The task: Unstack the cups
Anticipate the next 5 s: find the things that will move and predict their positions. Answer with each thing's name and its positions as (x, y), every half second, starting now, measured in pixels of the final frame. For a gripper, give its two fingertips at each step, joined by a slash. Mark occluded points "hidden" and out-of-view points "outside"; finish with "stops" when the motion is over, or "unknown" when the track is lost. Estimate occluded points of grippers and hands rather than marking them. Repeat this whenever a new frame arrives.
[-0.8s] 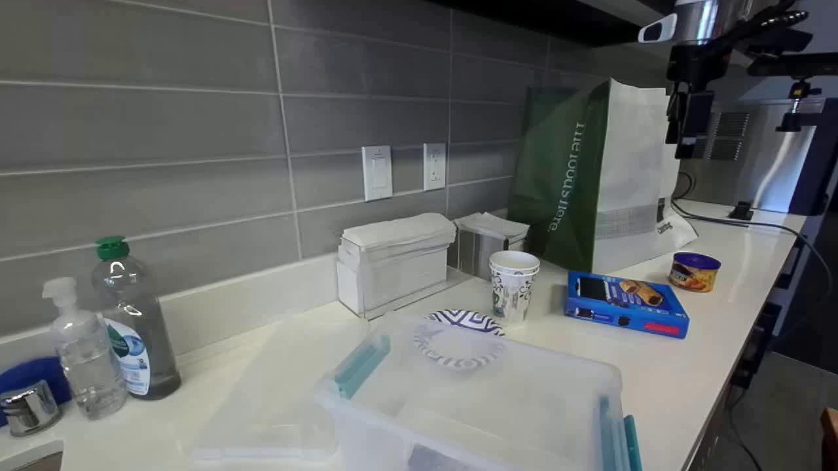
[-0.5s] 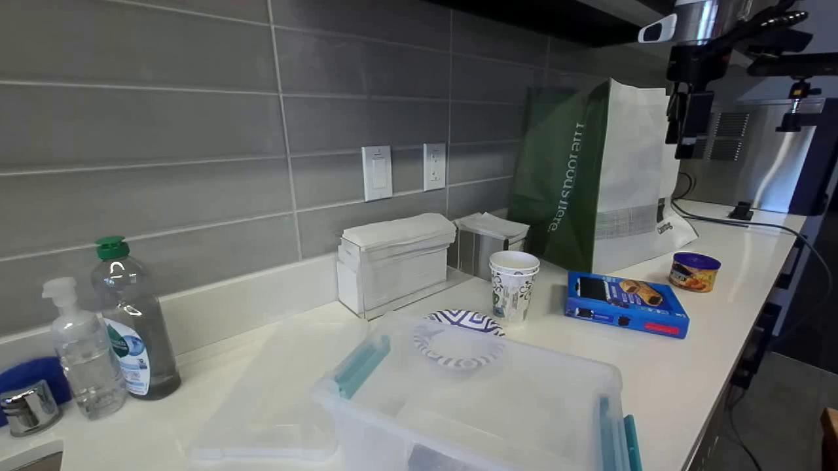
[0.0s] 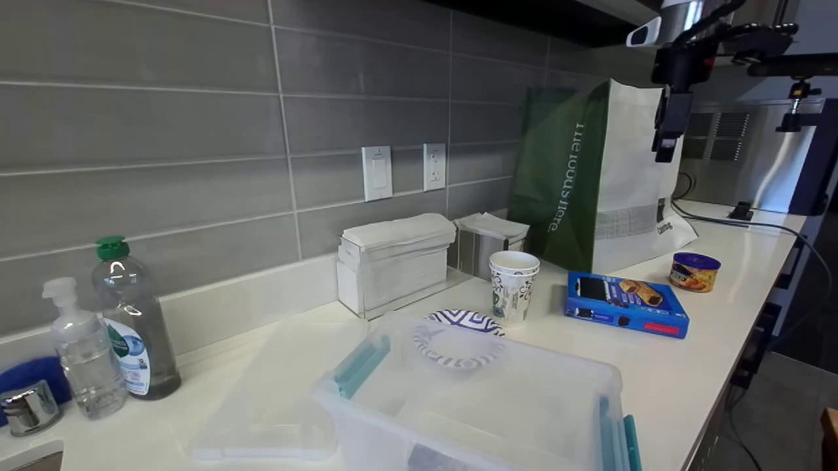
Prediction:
white patterned paper cup: (513, 285) (513, 285) (513, 285) (513, 285) (513, 285) (513, 286) (517, 285) (514, 269) (517, 248) (520, 226) (524, 219)
gripper: (659, 152)/(664, 162) (610, 194)/(592, 198) (562, 228)/(536, 229) (539, 246)/(526, 247) (535, 253)/(526, 255) (536, 259)/(528, 261) (533, 259)/(533, 259) (530, 243)/(529, 243) (532, 227)/(531, 227) (540, 201)/(539, 201) (544, 189)/(543, 189)

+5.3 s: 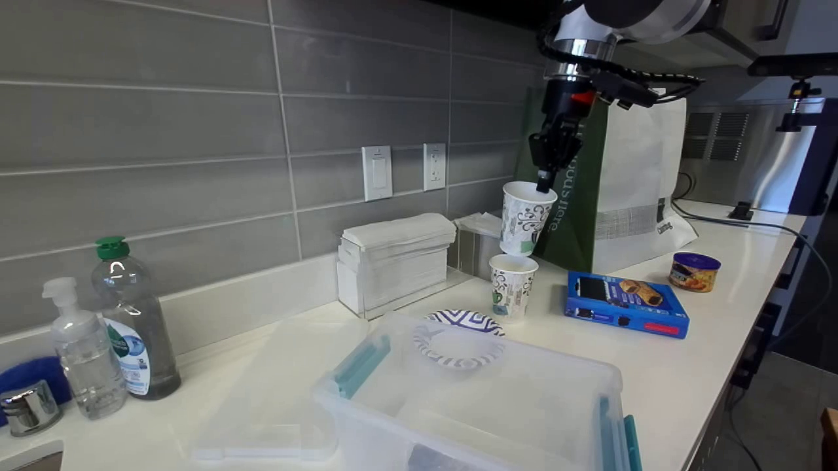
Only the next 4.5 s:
white patterned paper cup: (525, 217) (523, 215) (537, 196) (555, 204) (553, 236) (545, 256) (538, 267) stops
gripper: (545, 192)/(544, 192) (541, 193)/(540, 193) (560, 174)/(559, 174) (580, 185)/(579, 184) (575, 219)/(574, 219) (567, 240)/(566, 240) (566, 247)/(554, 244) (581, 228)/(556, 228) (591, 195)/(564, 210) (656, 165)/(623, 180)

